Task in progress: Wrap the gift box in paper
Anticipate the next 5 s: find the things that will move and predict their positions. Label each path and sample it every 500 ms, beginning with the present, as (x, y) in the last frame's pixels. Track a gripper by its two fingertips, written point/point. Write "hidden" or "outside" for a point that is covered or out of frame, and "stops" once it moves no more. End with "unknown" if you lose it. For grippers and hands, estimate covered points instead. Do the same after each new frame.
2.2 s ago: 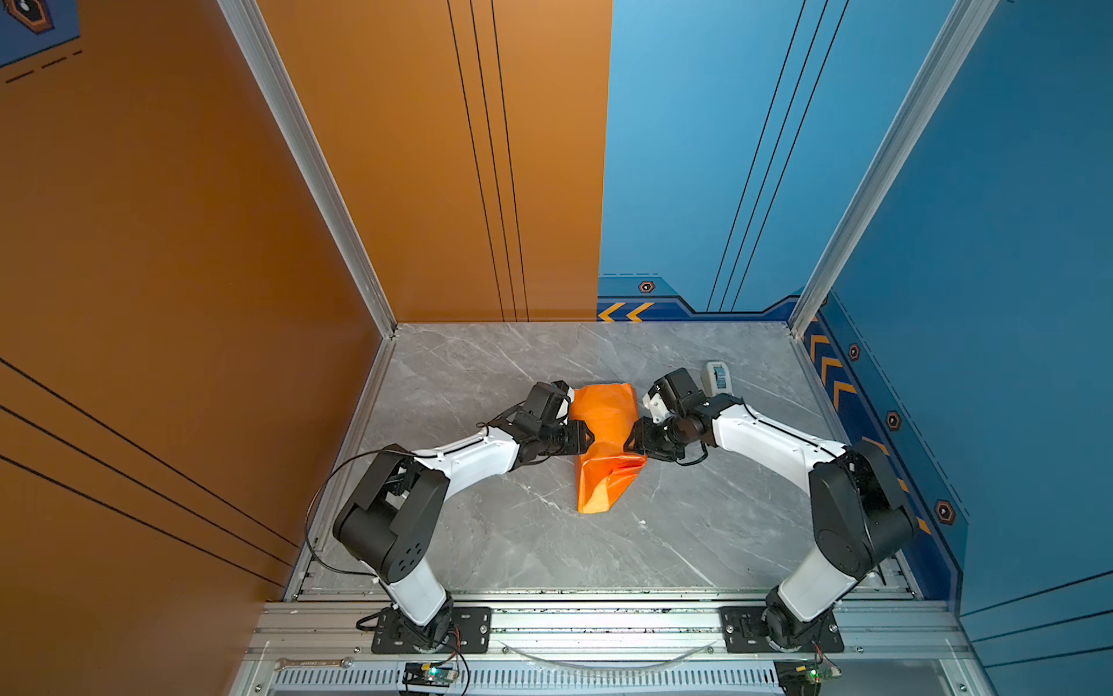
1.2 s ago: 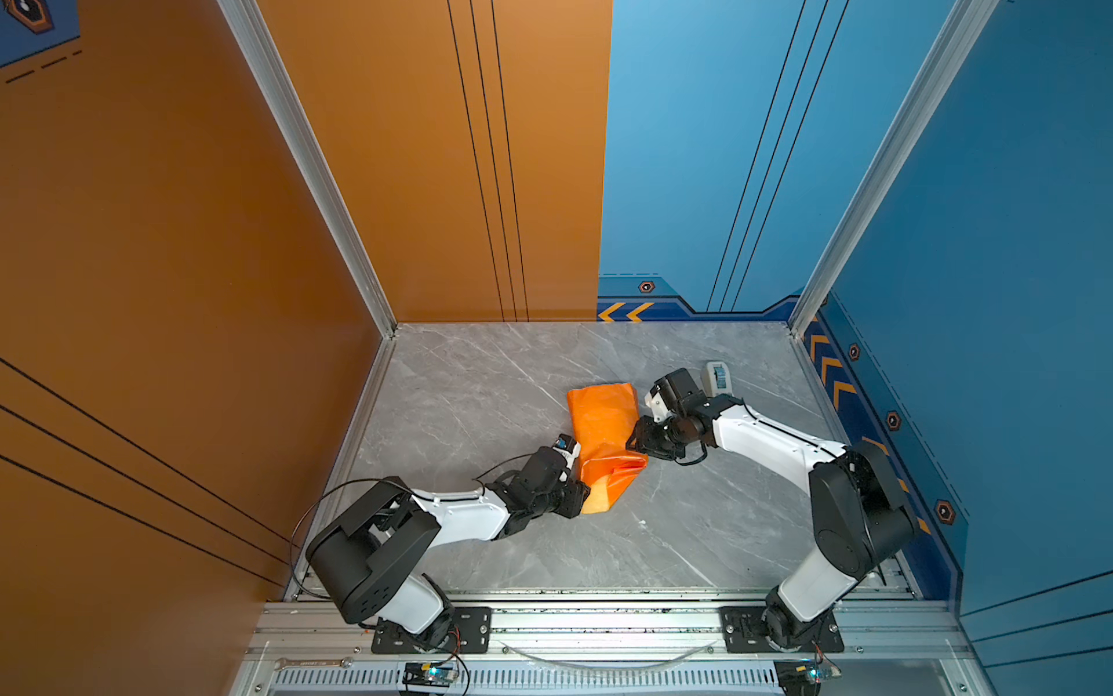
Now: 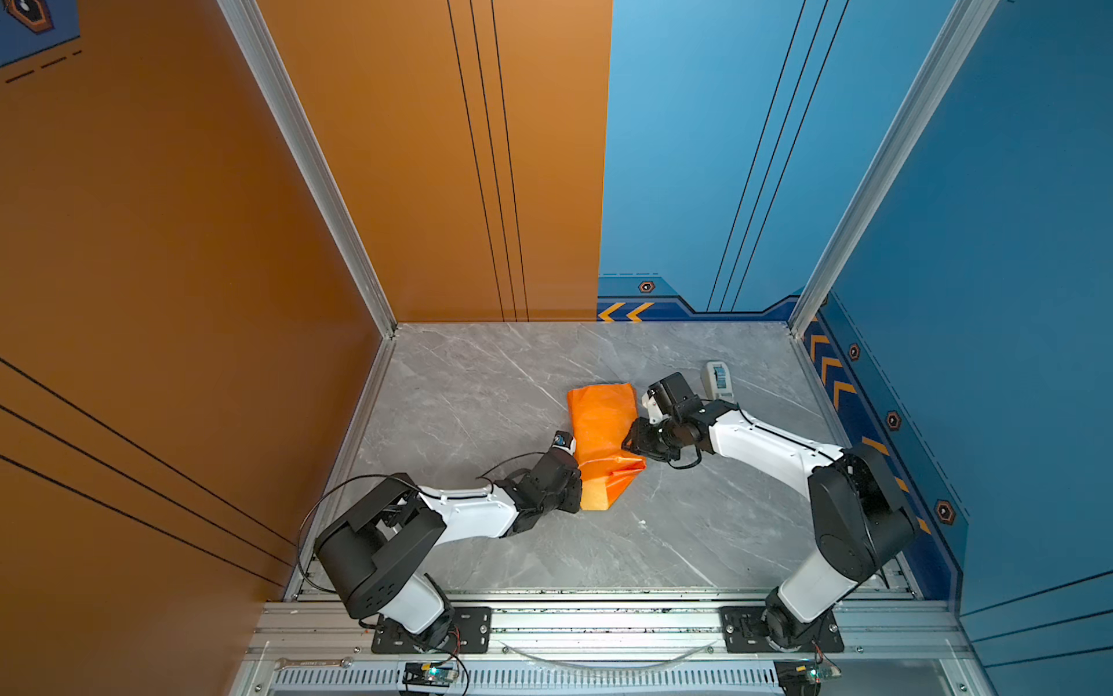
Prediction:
robot's left gripper: (570, 481)/(578, 483) (563, 475)/(577, 477) (559, 498)/(562, 499) (587, 493)/(589, 494) (594, 486)/(598, 488) stops
robot's right gripper: (623, 446)/(639, 451) (623, 446)/(638, 451) (622, 446)/(638, 450) (622, 446)/(638, 450) (623, 446)/(638, 450) (622, 446)/(640, 451) (654, 461)/(670, 469) (618, 505)/(629, 517) (602, 501)/(611, 513) (603, 491)/(609, 501) (604, 488)/(607, 494)

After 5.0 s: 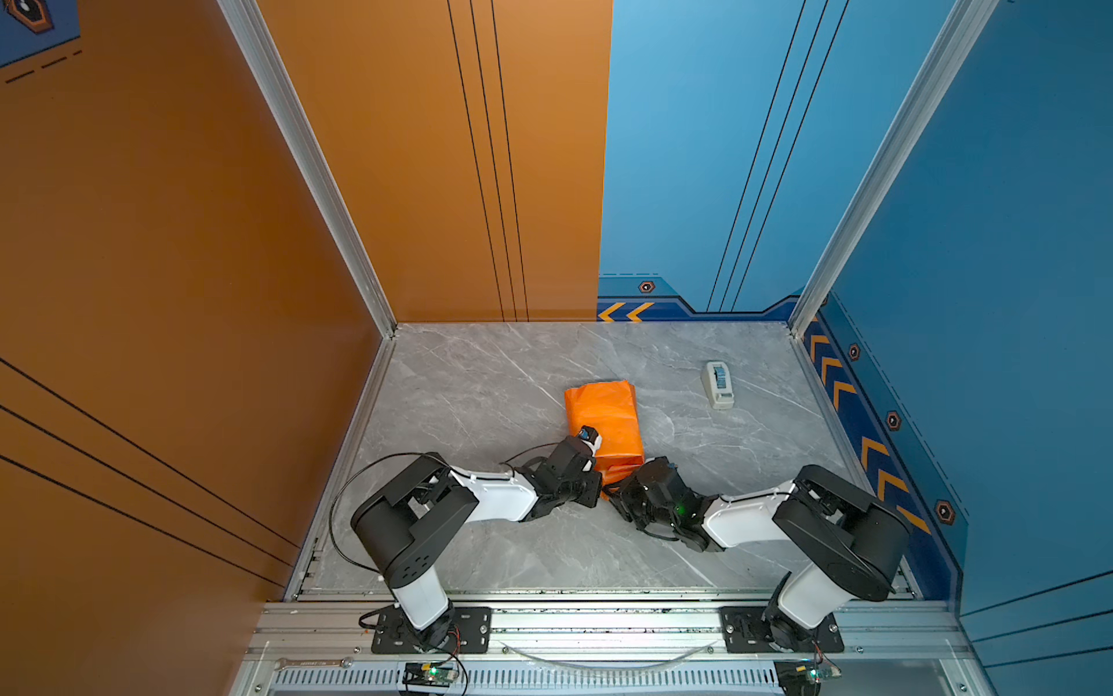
robot's left gripper: (595, 479)/(600, 481) (595, 479)/(599, 481) (589, 476)/(602, 481) (592, 418)/(602, 421) (604, 417)/(610, 419) (609, 419)/(614, 422) (610, 417)/(618, 422) (597, 411)/(614, 418) (567, 489)/(587, 499) (571, 490)/(587, 497) (580, 479)/(596, 484)
robot's right gripper: (604, 488)/(607, 494) (602, 488)/(605, 492) (606, 490)/(606, 491) (609, 489)/(609, 490) (612, 483)/(612, 483) (620, 465)/(620, 466) (623, 460)/(623, 461) (622, 476)/(622, 477) (620, 485)/(621, 485) stops

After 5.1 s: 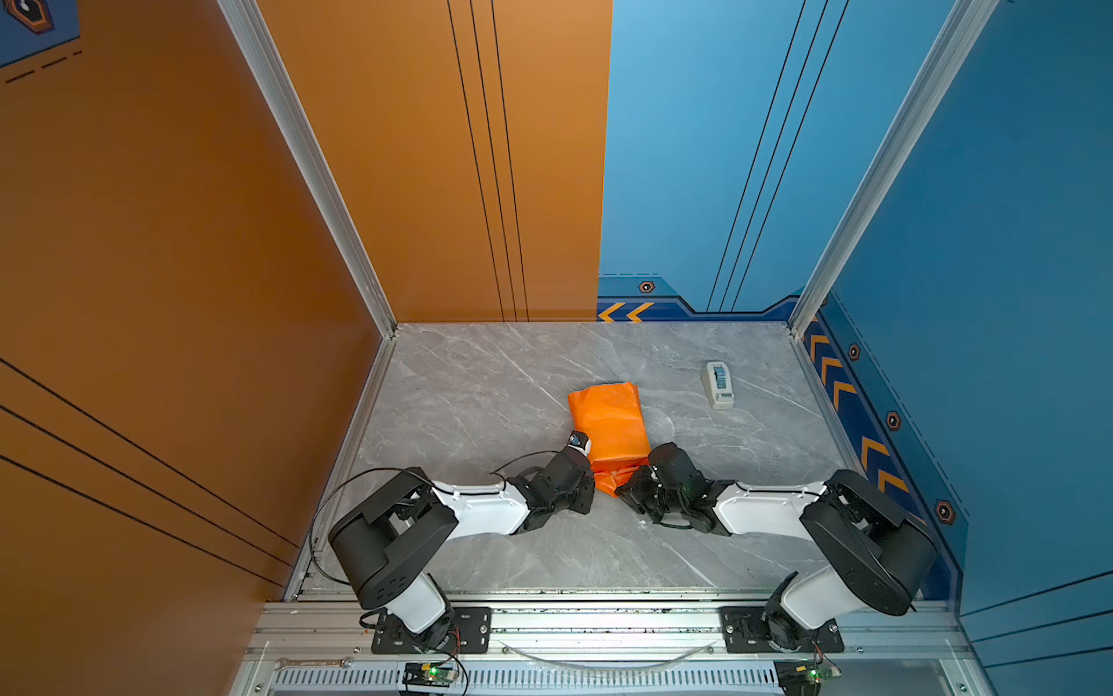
robot's left gripper: (580, 480)/(594, 485) (581, 476)/(593, 480) (581, 475)/(592, 478) (586, 487)/(586, 487) (609, 483)/(609, 484) (607, 484)/(607, 484) (600, 479)/(600, 480) (596, 478)/(596, 478) (599, 456)/(611, 462) (603, 414)/(608, 417) (605, 428)/(608, 430)

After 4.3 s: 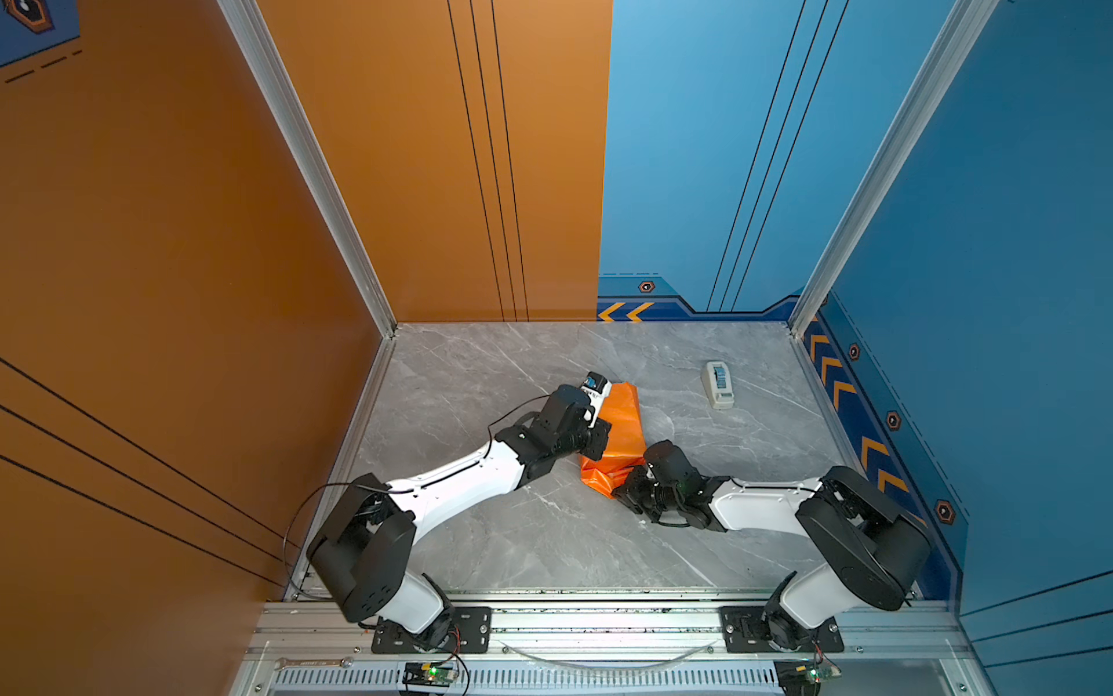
gift box in orange paper: (609, 435) (609, 433) (610, 430) (610, 428) (612, 425) (614, 421) (616, 418) (621, 418) stops
robot's left gripper: (603, 424)/(610, 427) (605, 428)/(608, 430) (608, 428)/(611, 430) (607, 427)/(620, 435) (584, 434)/(602, 464) (593, 435)/(602, 477) (599, 436)/(606, 478) (604, 437)/(611, 478) (607, 435)/(613, 462) (609, 434)/(615, 454) (612, 433)/(617, 451)
robot's right gripper: (613, 493)/(613, 494) (613, 490)/(613, 491) (611, 466)/(612, 466) (613, 464)/(614, 464) (614, 462)/(615, 463) (618, 464)/(618, 465) (622, 464)/(622, 465) (626, 462)/(626, 462) (627, 461)/(628, 461) (627, 458)/(630, 462) (652, 452)/(659, 460)

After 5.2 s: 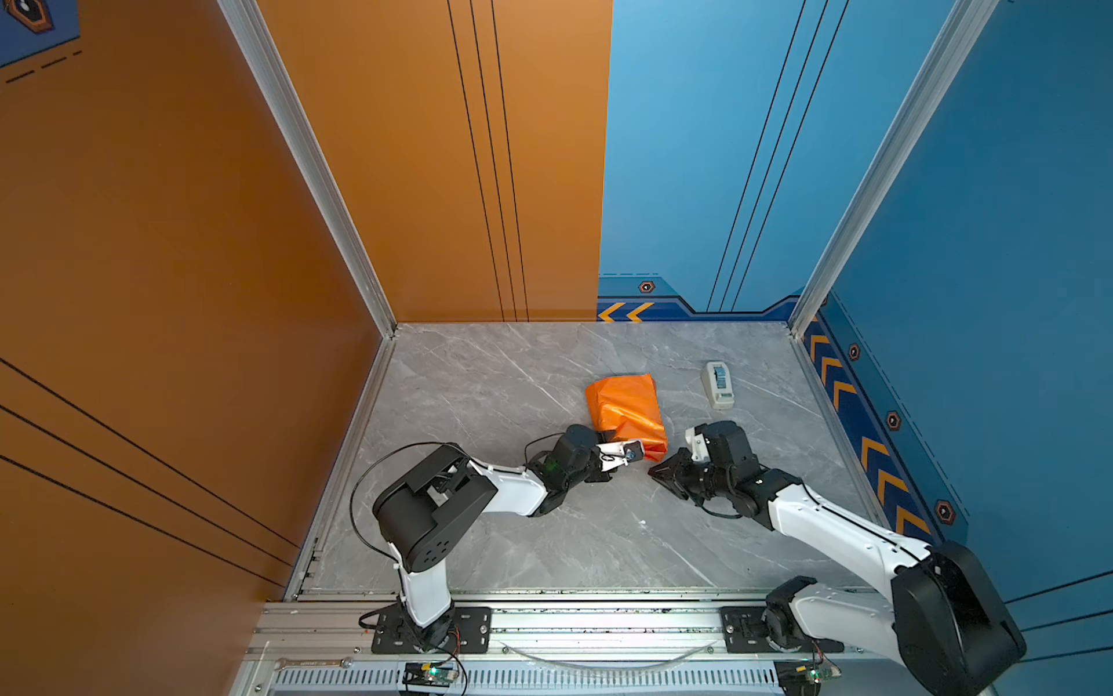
robot's right gripper: (649, 471)/(653, 475) (637, 463)/(638, 463) (638, 448)/(638, 449) (653, 431)/(661, 439) (652, 438)/(682, 454) (646, 454)/(678, 456) (641, 442)/(666, 444) (641, 438)/(663, 440) (681, 414)/(700, 421) (730, 392)/(742, 400) (726, 384)/(735, 391)

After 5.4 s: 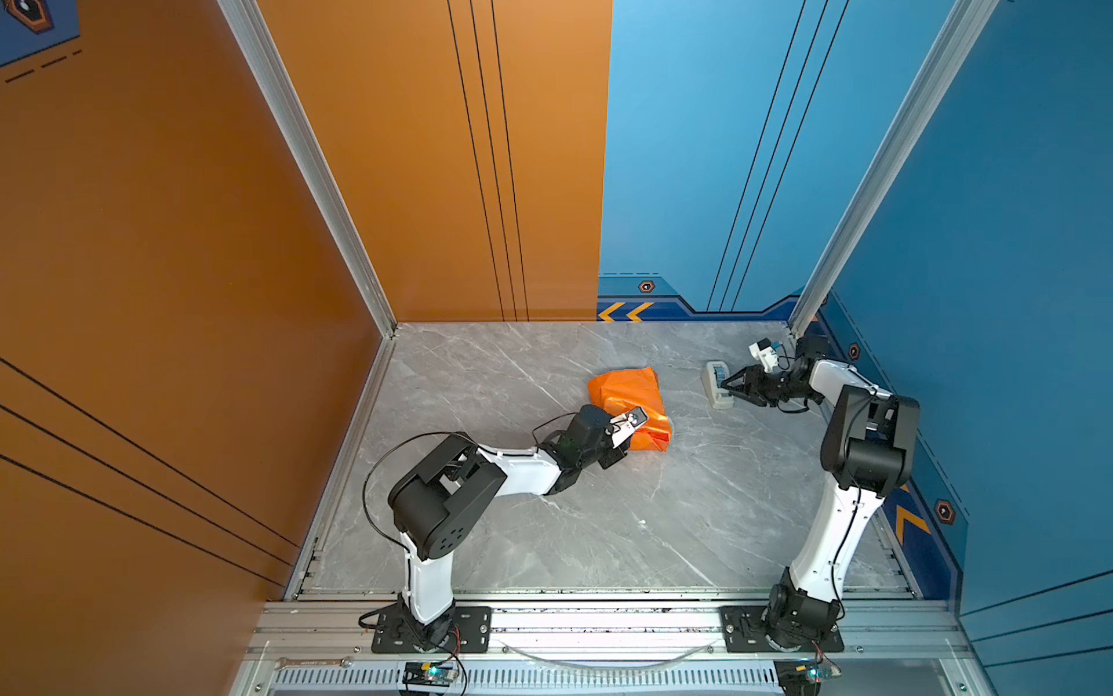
robot's right gripper: (722, 384)/(731, 391) (718, 381)/(726, 387) (717, 381)/(724, 387) (718, 382)/(722, 386) (721, 384)/(722, 384) (724, 387)/(724, 387) (732, 387)/(732, 388) (731, 413)/(731, 413) (733, 423)/(733, 423) (734, 426)/(734, 426) (722, 427)/(722, 427)

